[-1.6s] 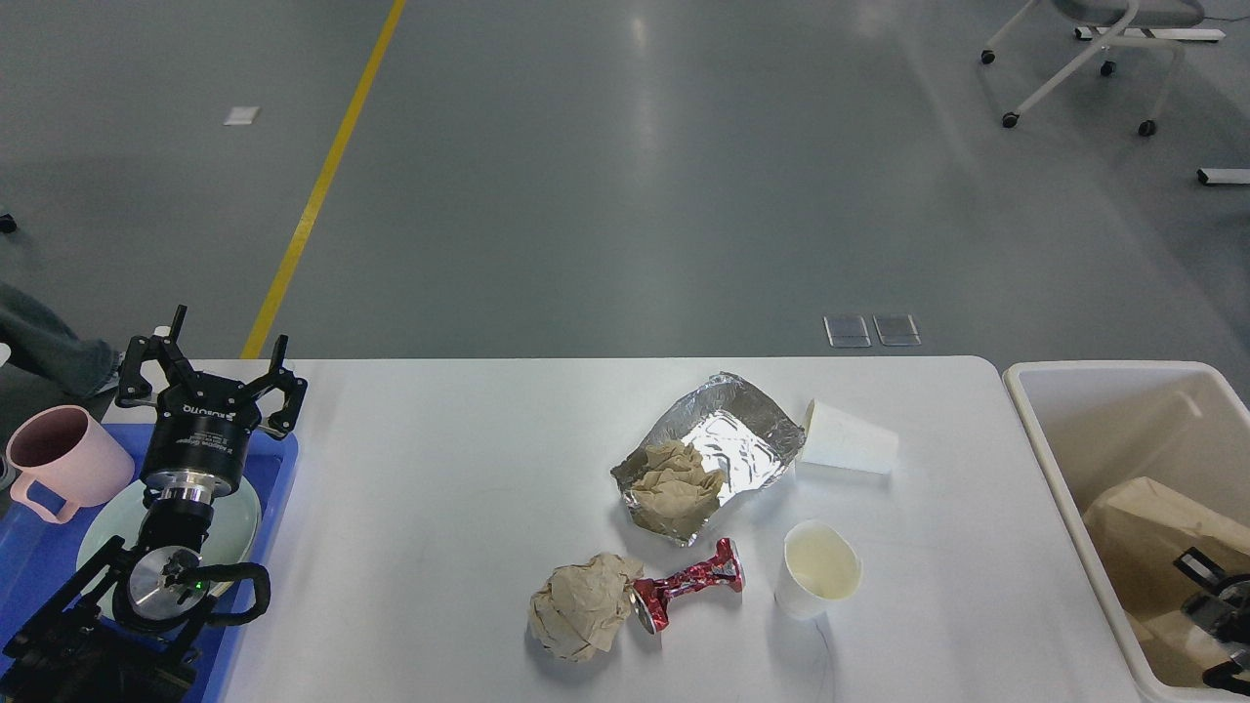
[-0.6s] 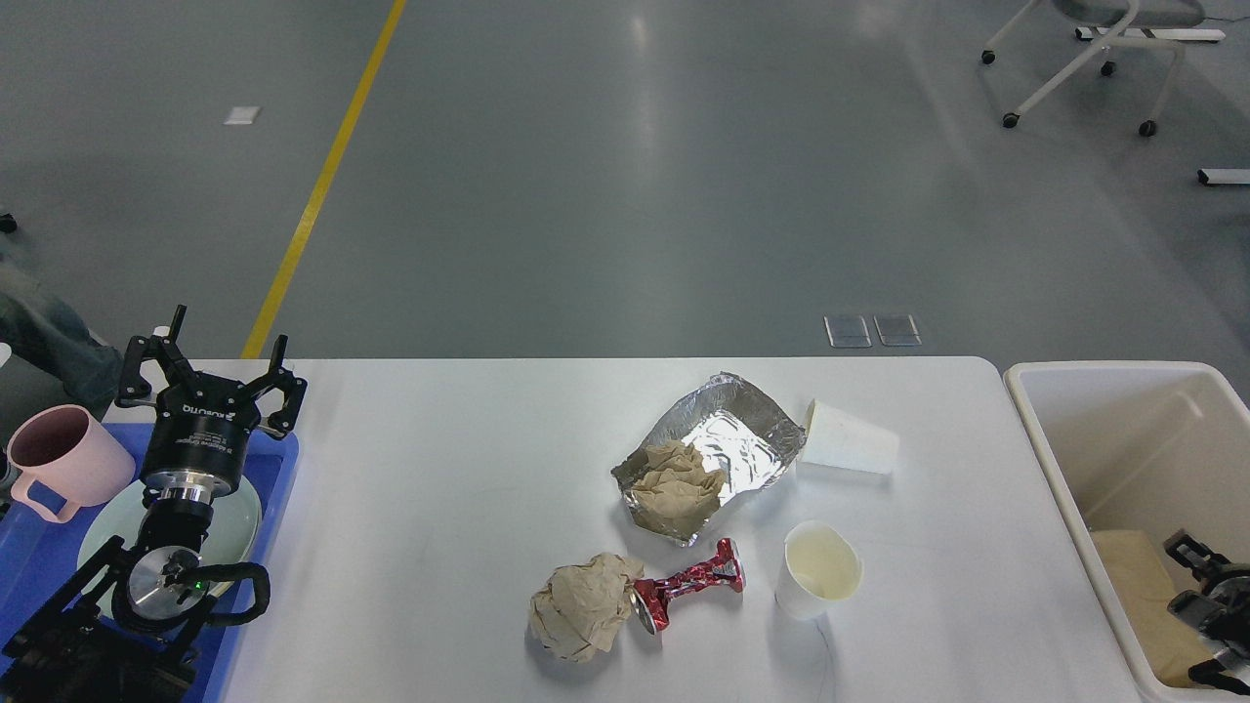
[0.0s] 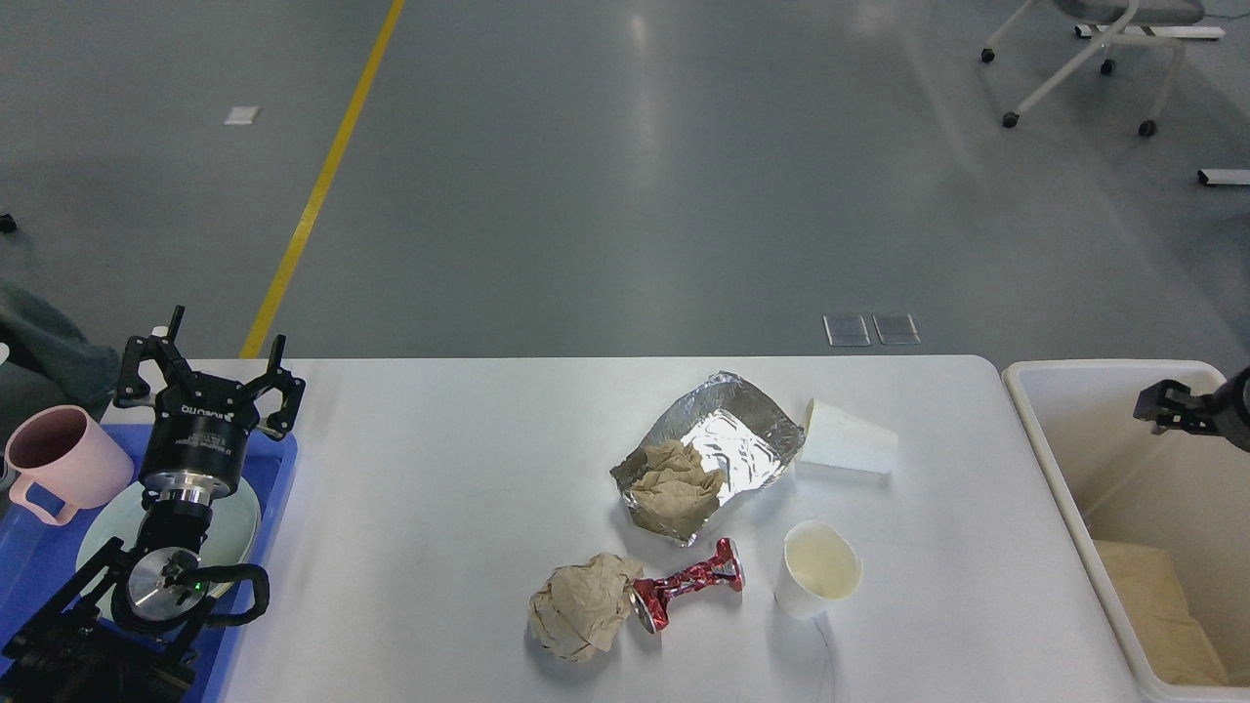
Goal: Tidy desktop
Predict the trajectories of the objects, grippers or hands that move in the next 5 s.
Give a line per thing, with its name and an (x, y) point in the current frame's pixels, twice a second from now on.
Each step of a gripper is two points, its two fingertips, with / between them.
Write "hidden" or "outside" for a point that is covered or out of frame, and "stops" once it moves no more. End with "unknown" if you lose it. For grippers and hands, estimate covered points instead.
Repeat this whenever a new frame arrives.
white paper cup: (818, 570) (818, 570) (818, 570) (818, 570) (818, 570) (818, 570) (817, 570) (828, 550) (883, 482) (1024, 436) (1190, 460)
robot's right gripper: (1147, 407)/outside (971, 356)/(1087, 365) (899, 395)/(1015, 400) (884, 428)/(994, 441) (841, 530)/(931, 553) (817, 565)/(896, 589) (842, 596)/(842, 596) (846, 582)/(846, 582) (933, 504)/(933, 504) (1021, 436)/(1021, 436) (1240, 479)/(1240, 479)

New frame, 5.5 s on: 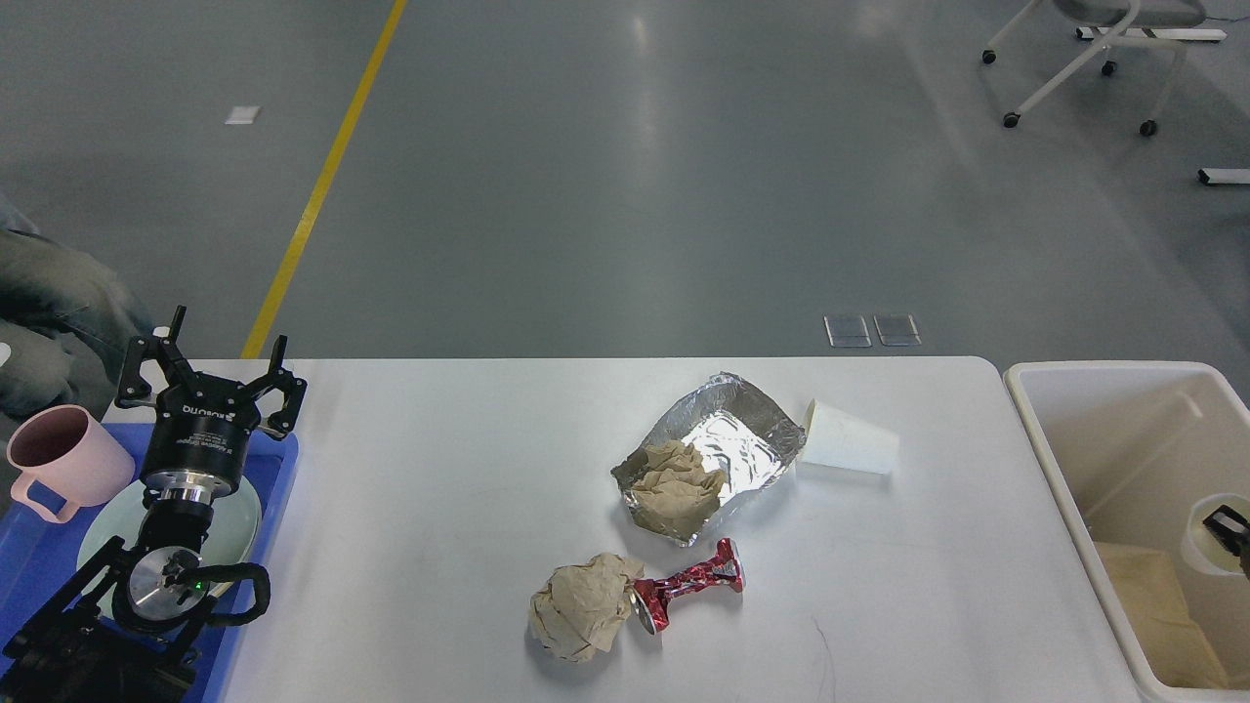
white paper cup: (1217, 535) (1175, 586) (1139, 609) hidden hidden hidden hidden hidden hidden hidden hidden
robot's right gripper: outside (1211, 612)/(1211, 612) (1180, 569)/outside (1138, 506)/(1227, 550) (1003, 395)/(1107, 400) (896, 388)/(1012, 377) (860, 396)/(961, 418) (864, 334)/(897, 410) (850, 407)/(858, 479) (856, 387)/(847, 456) (850, 404)/(839, 470)

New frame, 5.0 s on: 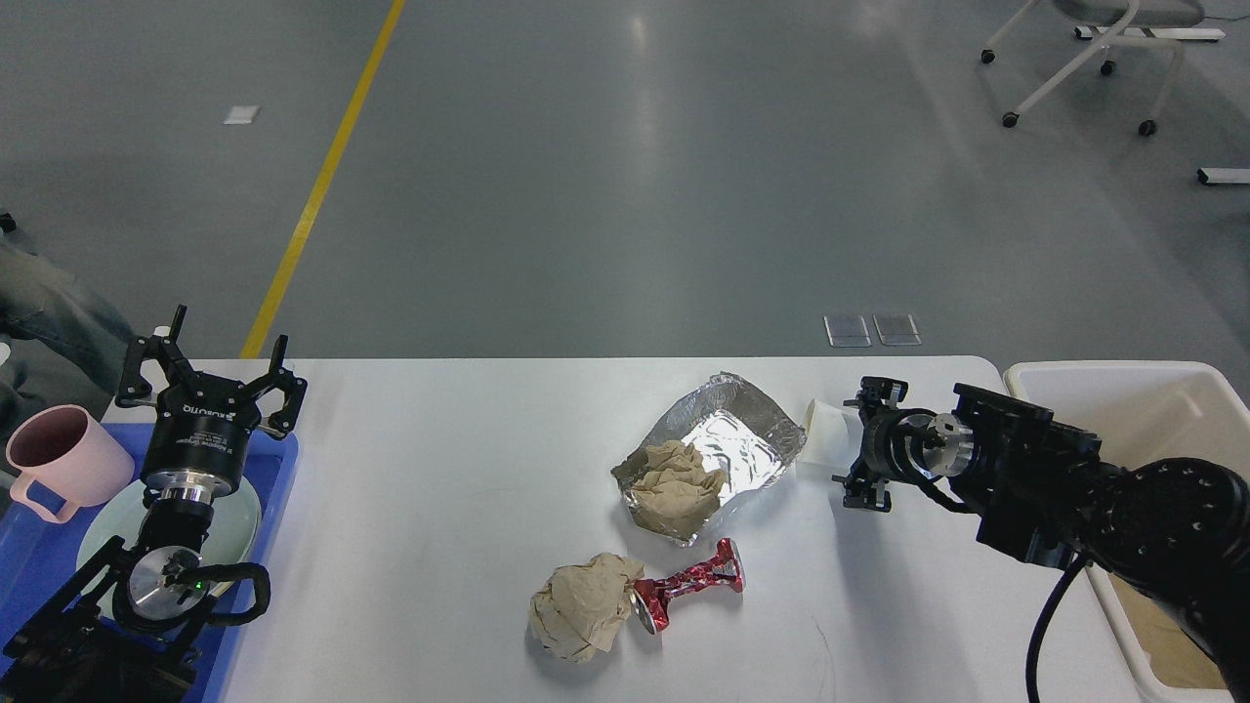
white paper cup: (848, 441) (844, 444) (853, 430) (909, 406) (993, 389) (1063, 446) (1211, 469) (1239, 541) (1214, 576) (1209, 576) hidden
robot's right gripper: (850, 405)/(839, 471) (838, 424)/(829, 468) (842, 438)/(842, 438) (890, 407)/(890, 407) (1007, 378)/(1007, 378) (1053, 452)/(1053, 452) (1239, 468)/(1239, 468) outside (1208, 593)/(1208, 593) (1177, 554)/outside (1165, 543)/(1245, 601)

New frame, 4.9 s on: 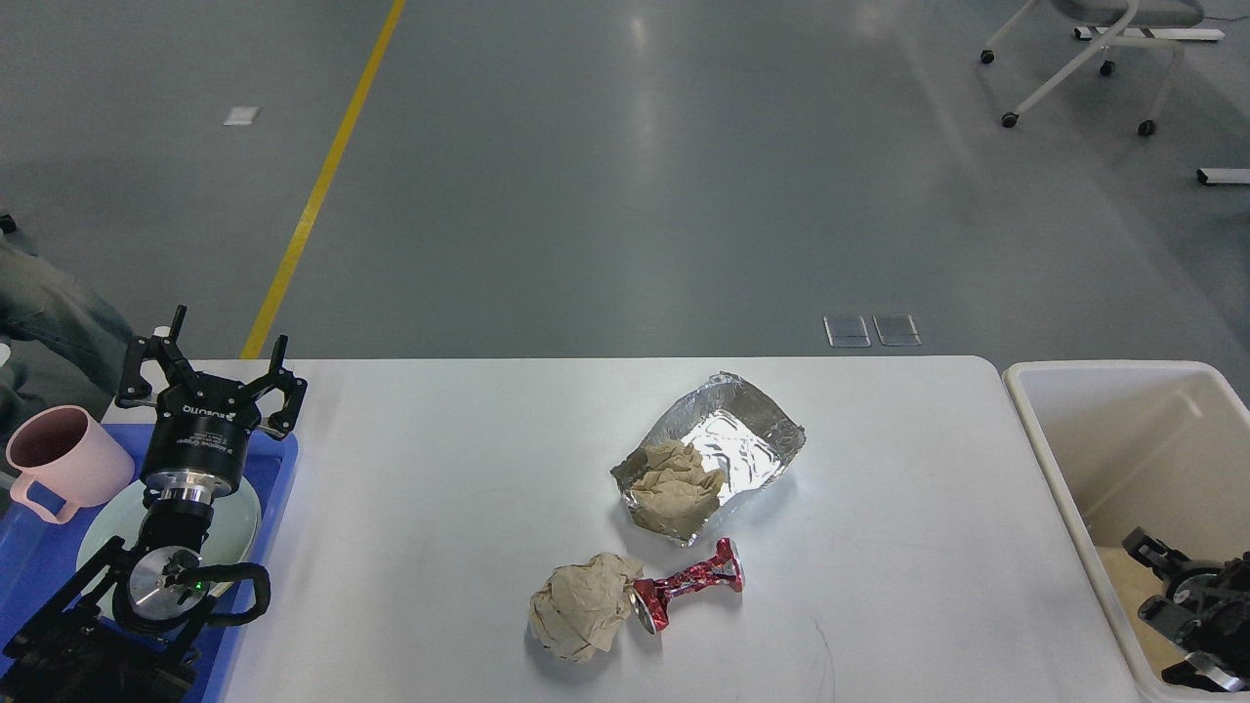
robot's right gripper: (1170, 550)/(1248, 610) (1127, 460)/(1223, 490) (962, 405)/(1068, 414) (901, 393)/(1019, 400) (889, 378)/(1005, 392) (800, 430)/(887, 468) (719, 447)/(777, 502) (710, 459)/(758, 514) (724, 480)/(735, 495) (741, 513)/(741, 513) (746, 497)/(746, 497)

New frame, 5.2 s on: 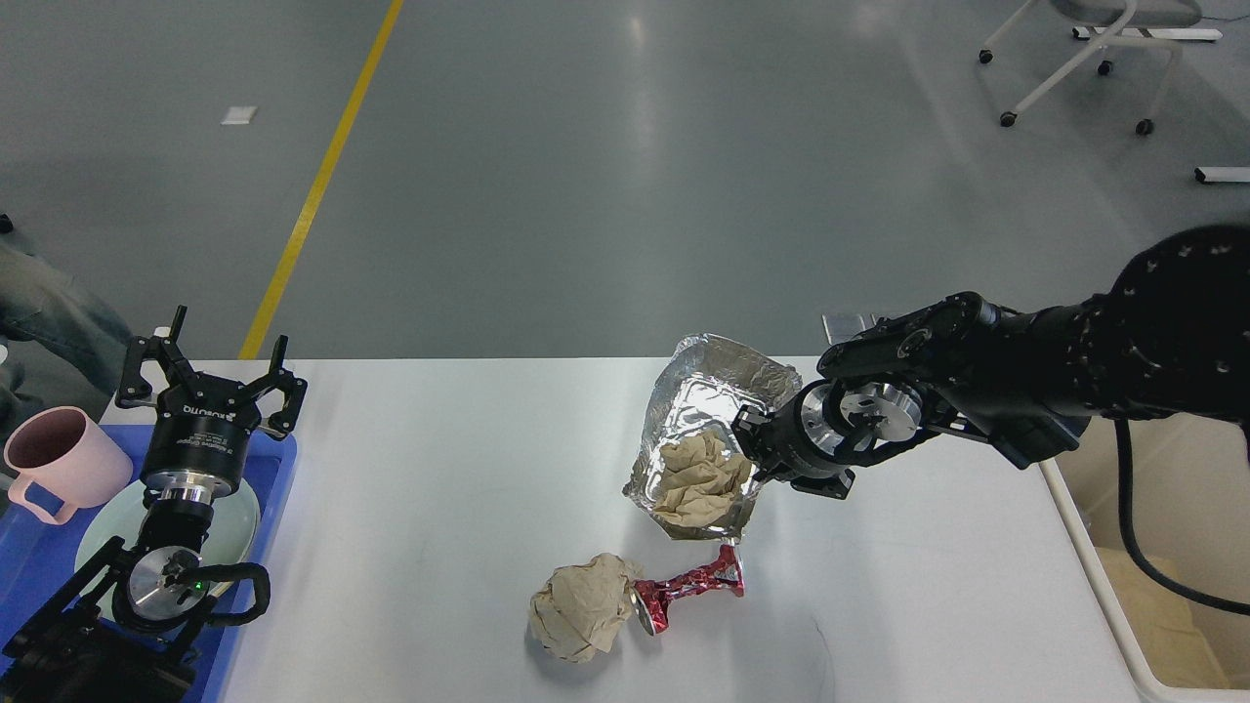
aluminium foil tray: (709, 435) (777, 455) (929, 456) (1066, 474) (1224, 498) (1205, 538) (1190, 559) (1164, 583) (1136, 560) (1108, 537) (1090, 523)
crumpled brown napkin: (699, 480) (777, 506) (913, 508) (1044, 510) (1207, 522) (1174, 566) (1157, 590) (1143, 613) hidden hidden hidden
robot's right gripper: (755, 477)/(755, 477) (850, 469)/(850, 469) (973, 458)/(973, 458) (1139, 511)/(1139, 511) outside outside outside (1228, 578)/outside (1183, 519)/outside (1093, 417)/(1194, 442) (970, 386)/(1089, 391)

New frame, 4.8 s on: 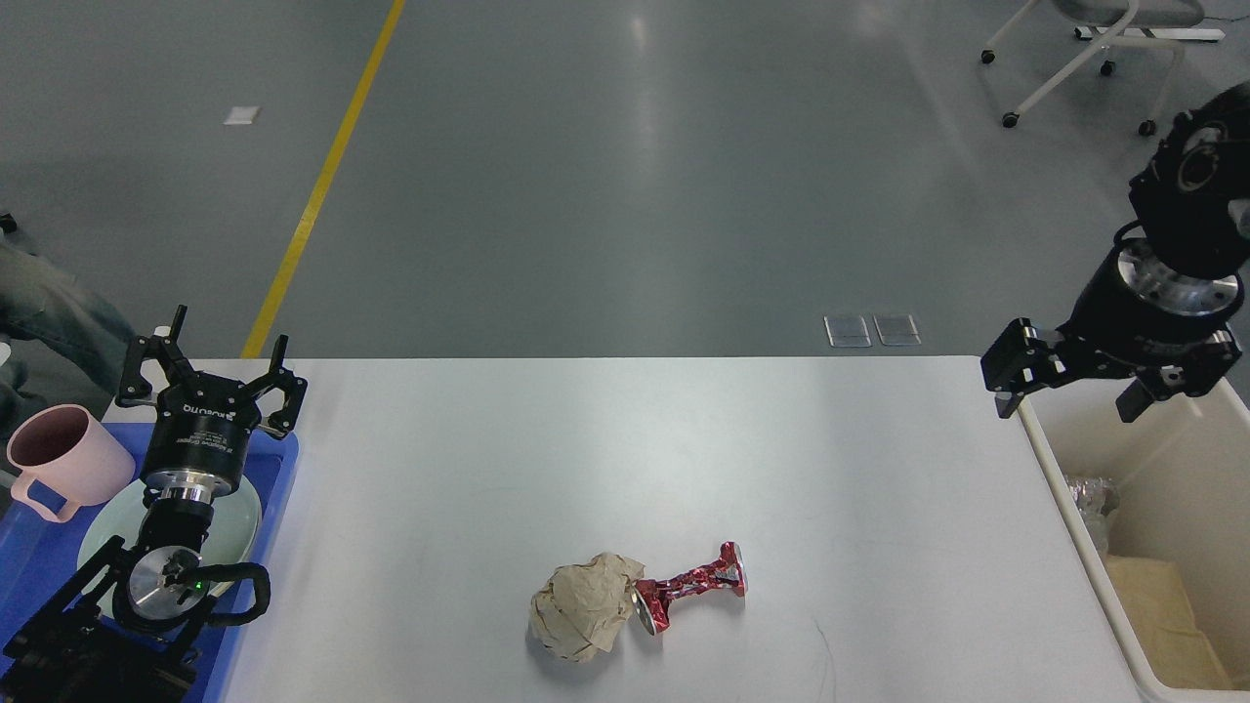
robot's right gripper: (1002, 411)/(1113, 414) (892, 401)/(1020, 398) (864, 423)/(986, 423) (753, 420)/(841, 469) (629, 526)/(686, 605) (556, 535)/(591, 617) (543, 554)/(576, 635) (539, 572)/(574, 651) (532, 571)/(567, 651) (552, 571)/(585, 649) (559, 617)/(559, 617)

